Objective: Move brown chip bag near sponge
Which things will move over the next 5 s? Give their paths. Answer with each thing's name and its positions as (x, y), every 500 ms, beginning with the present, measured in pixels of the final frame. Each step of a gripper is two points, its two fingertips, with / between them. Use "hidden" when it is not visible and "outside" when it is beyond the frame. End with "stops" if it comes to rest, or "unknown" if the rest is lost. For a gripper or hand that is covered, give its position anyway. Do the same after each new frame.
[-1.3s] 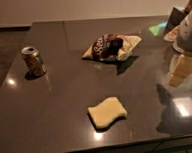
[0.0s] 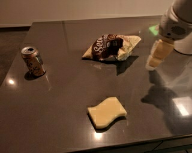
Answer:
brown chip bag: (112, 48) (112, 48) (112, 48) (112, 48) (112, 47) (111, 49) (110, 56) (111, 65) (112, 72) (111, 79) (111, 83)
robot gripper: (149, 69)/(156, 29) (138, 60)/(147, 26) (127, 58)/(139, 25) (119, 57)/(131, 29) (117, 52)/(123, 38) (116, 48)/(117, 43) (117, 50)/(118, 46) (119, 58)/(120, 53) (120, 63)/(120, 58) (120, 68)/(120, 62) (119, 71)/(119, 62)

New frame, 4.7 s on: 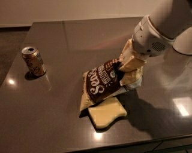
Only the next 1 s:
brown chip bag: (111, 81) (111, 84) (111, 87)
yellow sponge: (107, 112) (109, 114) (110, 116)
robot gripper: (120, 70)/(119, 64) (121, 76)/(119, 57) (127, 90)/(119, 41)

